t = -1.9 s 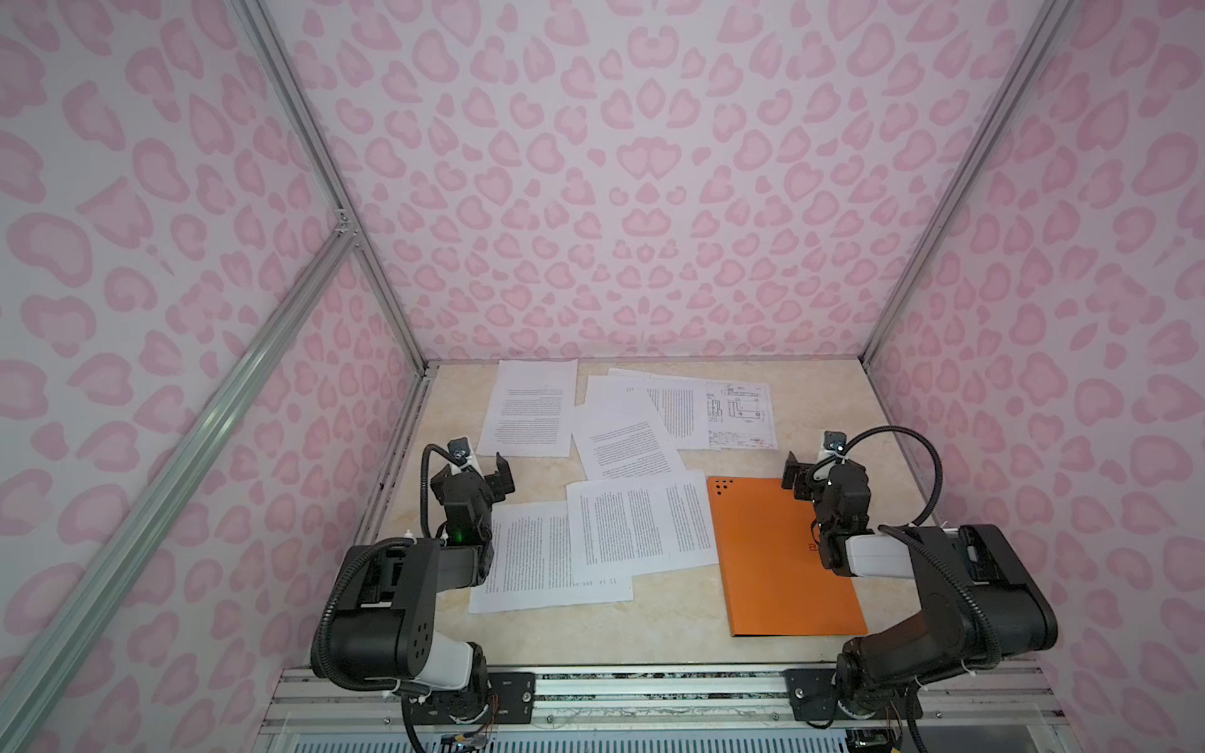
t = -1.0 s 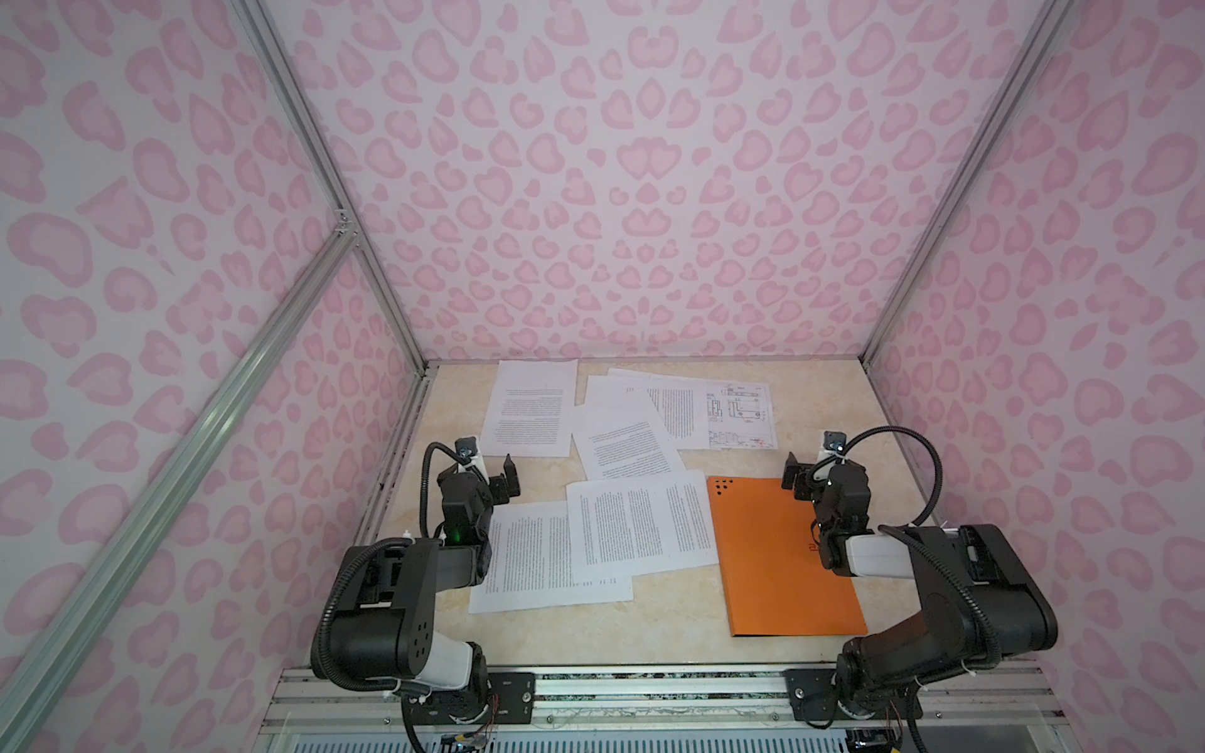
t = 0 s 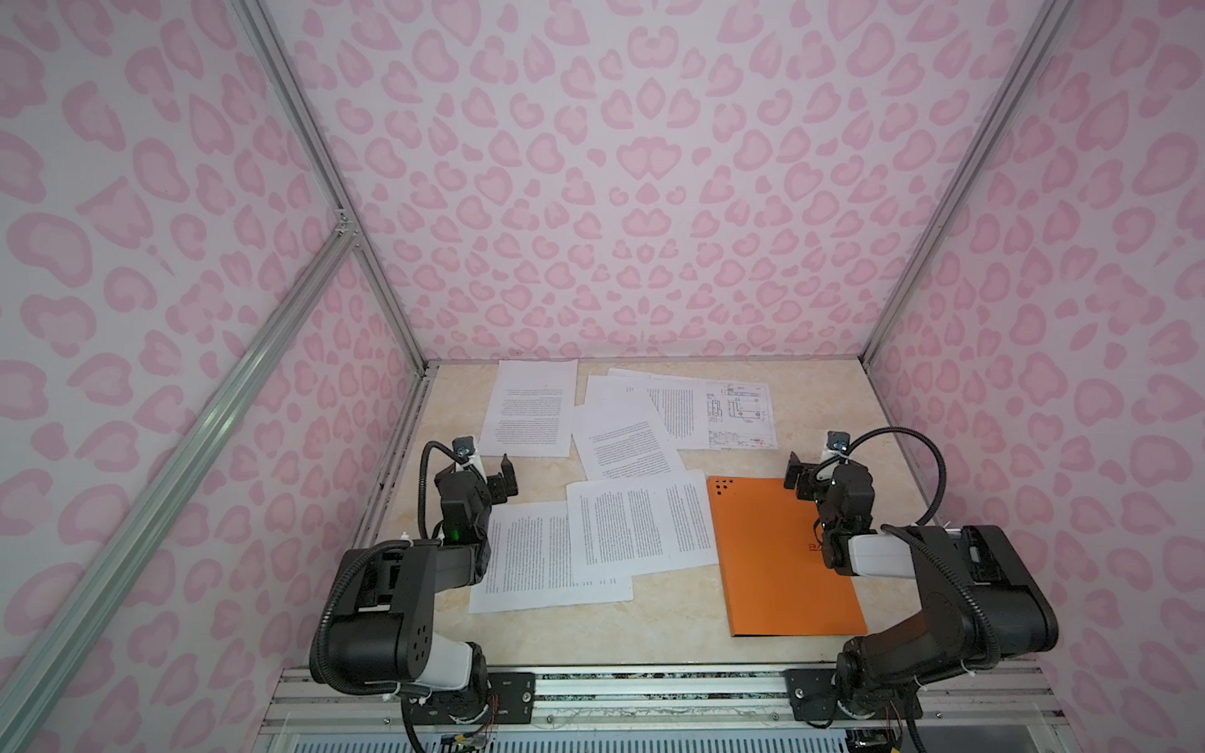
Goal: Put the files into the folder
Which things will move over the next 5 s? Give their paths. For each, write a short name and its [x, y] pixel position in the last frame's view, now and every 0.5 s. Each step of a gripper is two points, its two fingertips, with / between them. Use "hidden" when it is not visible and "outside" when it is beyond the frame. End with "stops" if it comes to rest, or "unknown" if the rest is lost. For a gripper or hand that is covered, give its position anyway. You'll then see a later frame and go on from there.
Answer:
orange folder with black interior: [783, 553] [783, 553] [783, 553] [783, 553] [772, 545] [759, 536] [759, 533] [752, 521] [747, 513] stops
white printed text sheet: [642, 525] [642, 525] [642, 525] [642, 525] [637, 523] [631, 520] [631, 520] [626, 513] stops
robot's left gripper: [459, 463]/[506, 456] [544, 445]/[588, 435] [671, 531]/[709, 534] [710, 539]/[739, 539] [713, 521]/[732, 517] [708, 508]/[726, 505] [708, 508]/[726, 505] [704, 503]/[723, 497] [699, 496]/[719, 489] [696, 487]/[722, 477] [643, 489]/[680, 486]
robot's right gripper: [794, 454]/[842, 458] [839, 451]/[883, 480] [822, 510]/[860, 542] [820, 511]/[852, 544] [800, 498]/[826, 527] [787, 495]/[814, 523] [788, 489]/[818, 515] [781, 461]/[808, 483] [764, 460]/[784, 477] [764, 487]/[767, 489] [770, 478]/[770, 479]

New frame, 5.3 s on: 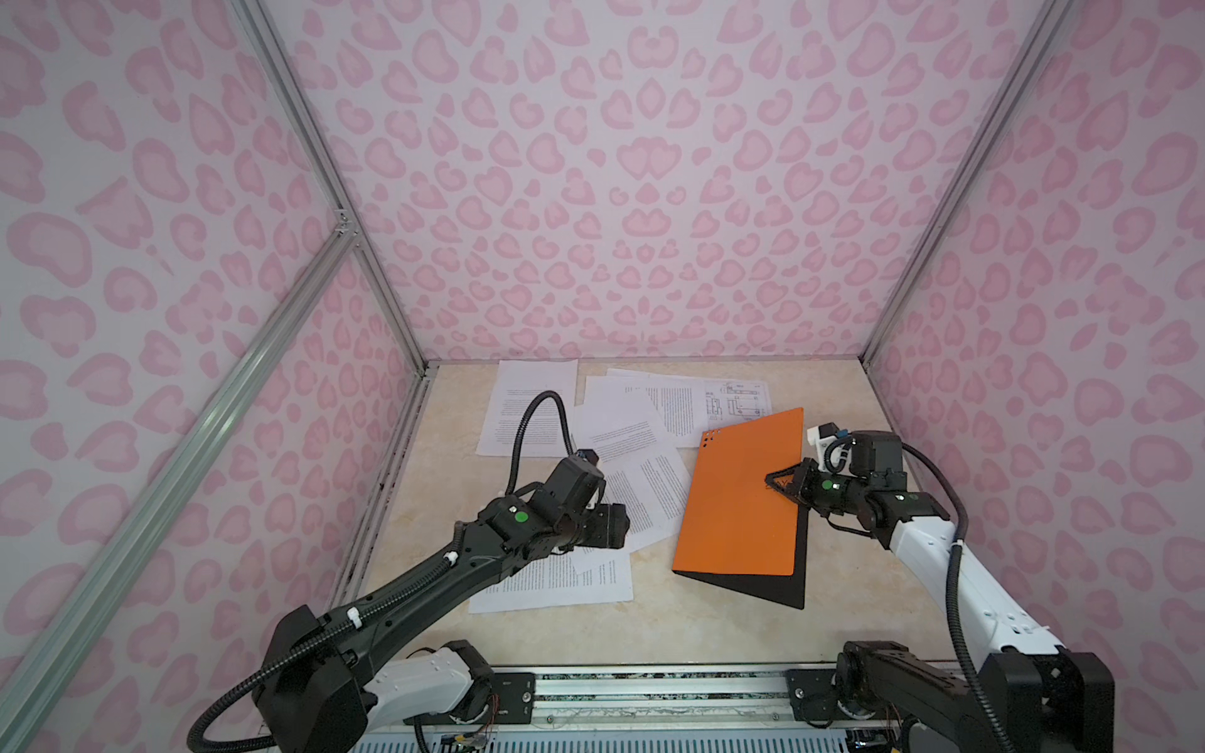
orange folder with black interior: [747, 506] [747, 497] [744, 505] [740, 512] [736, 520] [708, 521] [678, 527] stops
white printed text sheet: [552, 553] [552, 553] [572, 528] [593, 503] [614, 478] stops
white printed text sheet: [623, 503] [623, 503] [640, 476] [657, 449] [674, 422] stops
white printed text sheet: [623, 442] [623, 442] [630, 431] [637, 420] [644, 409] stops
white printed text sheet: [648, 410] [648, 410] [650, 402] [653, 394] stops
robot's left gripper: [587, 519]/[628, 521] [569, 560]/[612, 562] [589, 528]/[630, 530] [641, 463]/[679, 463] [584, 457]/[628, 452] [501, 444]/[542, 424] [565, 496]/[605, 484] [581, 554]/[620, 543] stops
robot's right gripper: [767, 477]/[767, 478] [771, 466]/[771, 467] [776, 466]/[777, 466] [778, 476]/[778, 476] [742, 477]/[757, 484] [629, 455]/[643, 458] [687, 495]/[696, 497] [687, 537]/[695, 539] stops

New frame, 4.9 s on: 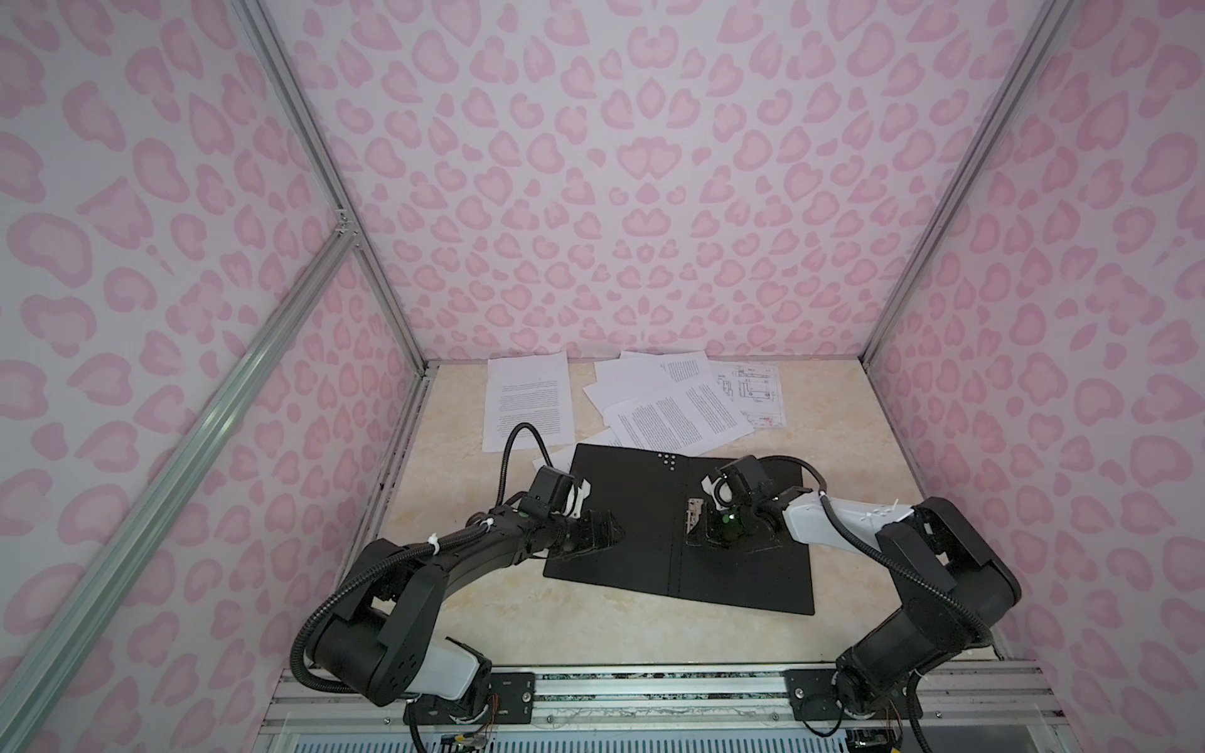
orange folder with black interior: [680, 525] [678, 525] [678, 525] [678, 525] [678, 525] [681, 525] [683, 535] [667, 546] stops
robot's left gripper: [586, 551]/[622, 540] [580, 550]/[616, 537] [580, 550]/[616, 536] [572, 552]/[609, 538] [534, 541]/[574, 522] [556, 543]/[594, 527] [556, 580]/[594, 563] [531, 579]/[571, 553] [478, 495]/[518, 465] [468, 443]/[496, 418] [479, 439]/[500, 419]
robot's right gripper: [688, 538]/[689, 539] [693, 537]/[694, 537] [704, 531]/[704, 532] [727, 537]/[728, 538] [764, 510]/[789, 528] [773, 496]/[797, 516] [750, 500]/[774, 514] [725, 510]/[748, 525] [723, 491]/[753, 508] [705, 485]/[735, 496] [702, 485]/[731, 495]

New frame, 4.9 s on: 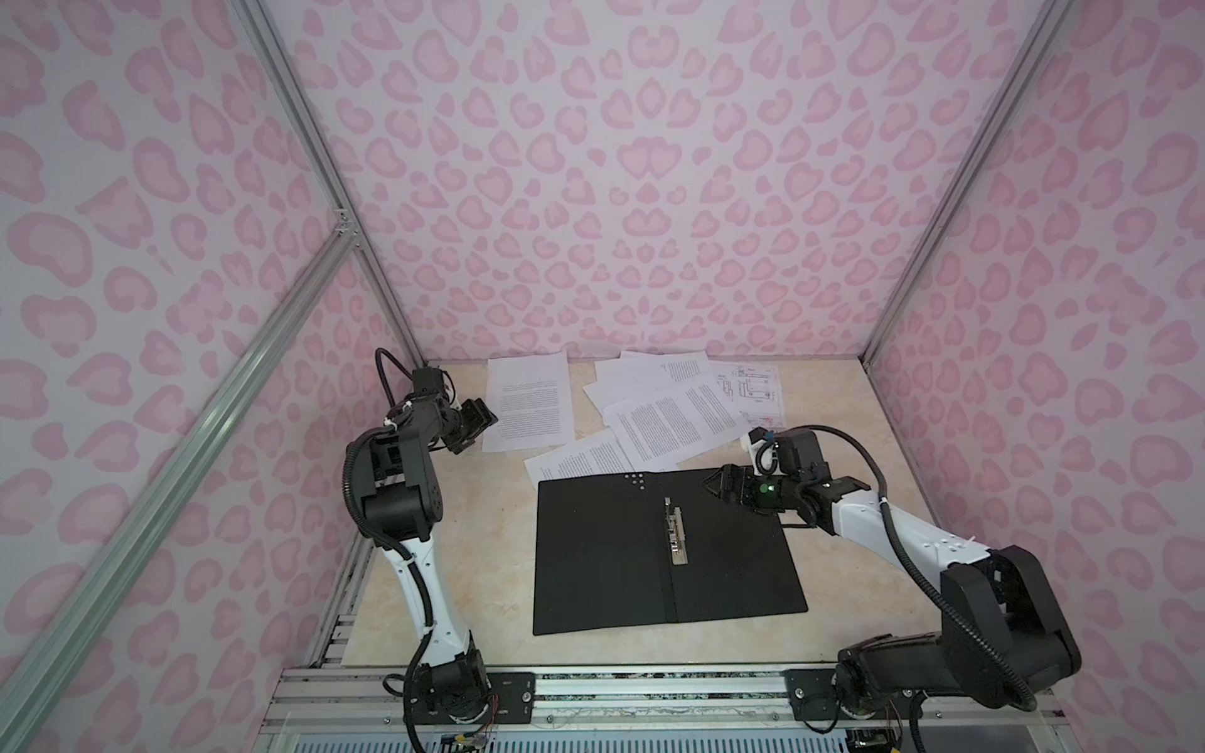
white printed text sheet: [529, 401] [545, 399] [563, 397] [556, 397] [540, 384] [574, 376] [661, 400] [711, 382] [705, 407] [696, 407] [692, 420]
robot's left gripper: [475, 440]/[498, 420] [502, 435]/[516, 415] [535, 428]/[544, 409] [535, 417]/[537, 414] [515, 405]/[516, 405] [541, 338]/[542, 336] [682, 350]/[683, 349] [700, 367]/[700, 367] [674, 392]/[674, 392] [676, 386]/[678, 384] [665, 392]/[675, 382]
robot's right gripper: [702, 485]/[731, 495] [698, 482]/[725, 494] [695, 481]/[720, 494] [702, 476]/[729, 491] [712, 435]/[733, 449] [717, 414]/[731, 435] [738, 411]/[748, 435] [740, 395]/[739, 419] [734, 393]/[729, 403] [721, 407]/[719, 414] [717, 413]/[717, 413]

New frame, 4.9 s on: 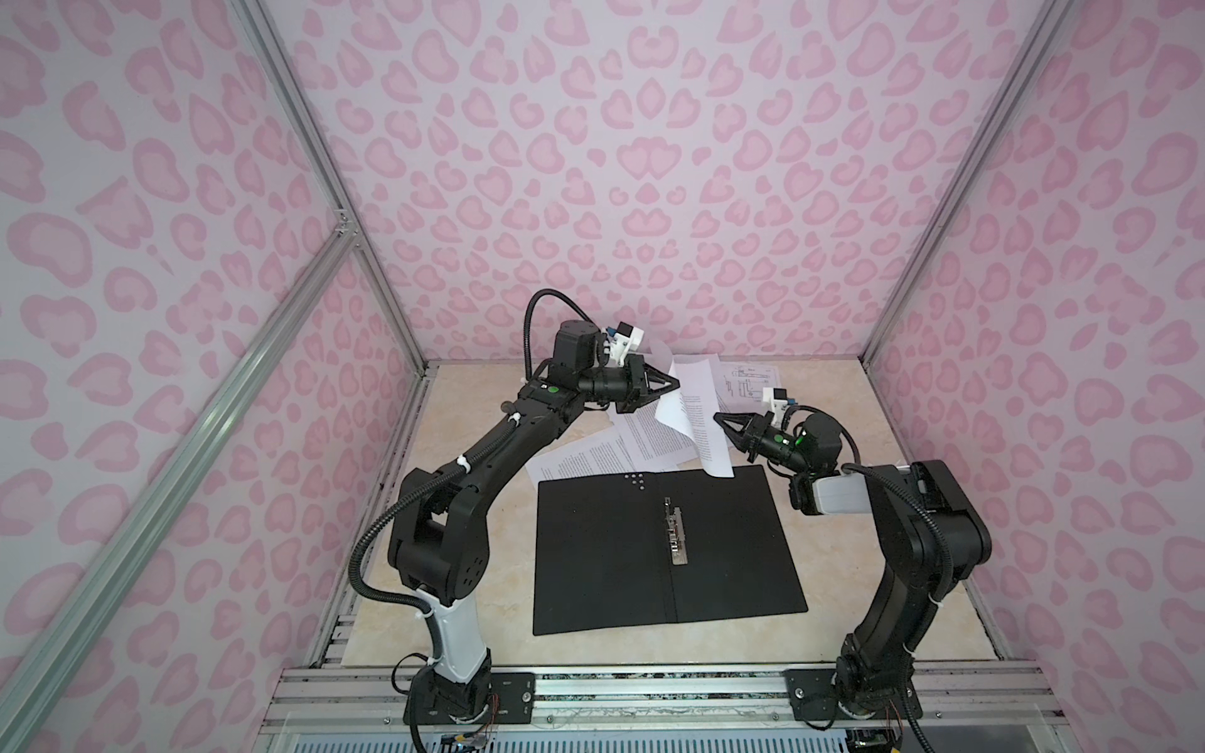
white printed text sheet: [693, 409] [689, 451] [722, 500] [733, 520] [726, 520] [723, 526] [726, 527] [730, 527] [727, 529] [723, 531] [717, 530]
robot's left gripper: [678, 385]/[679, 383] [592, 479]/[630, 466] [581, 528]/[620, 515] [581, 540]/[619, 526] [582, 541]/[620, 527] [583, 542]/[621, 527] [583, 542]/[621, 527] [585, 541]/[622, 526] [586, 542]/[622, 526] [586, 542]/[622, 526] [595, 527]/[633, 513]
robot's right gripper: [716, 415]/[716, 415] [734, 436]/[734, 436] [775, 497]/[776, 497] [773, 504]/[773, 504] [765, 505]/[765, 505] [758, 514]/[758, 514] [764, 510]/[765, 511] [771, 515]/[772, 515] [765, 521]/[766, 521] [759, 521]/[760, 521] [753, 520]/[754, 520]

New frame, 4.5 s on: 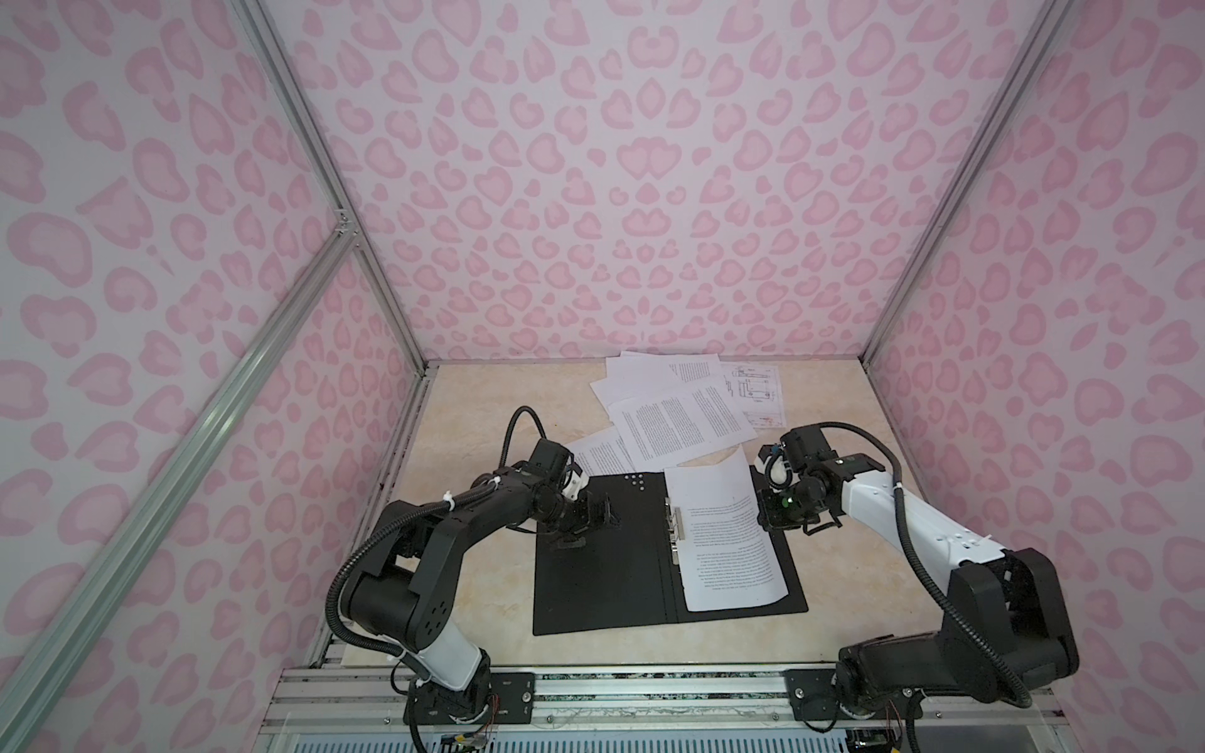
orange folder with black interior: [663, 546] [663, 546] [663, 546] [663, 546] [663, 546] [663, 546] [663, 546] [641, 537] [627, 531] stops
white printed text sheet: [723, 531] [717, 530] [710, 529] [706, 523] [708, 516] [721, 517] [725, 516] [705, 508] [691, 503] stops
robot's left gripper: [586, 542]/[622, 526] [595, 527]/[632, 513] [587, 519]/[620, 496] [551, 499]/[576, 468] [547, 500]/[574, 471] [561, 490]/[595, 467] [617, 536]/[658, 527] [602, 520]/[640, 504] [588, 510]/[623, 493] stops
robot's right gripper: [759, 521]/[760, 521] [753, 520]/[754, 520] [733, 519]/[733, 519] [698, 499]/[699, 499] [715, 504]/[726, 506] [767, 483]/[789, 493] [764, 506]/[791, 523] [734, 490]/[753, 506] [718, 449]/[739, 460] [706, 441]/[722, 444] [710, 447]/[712, 448]

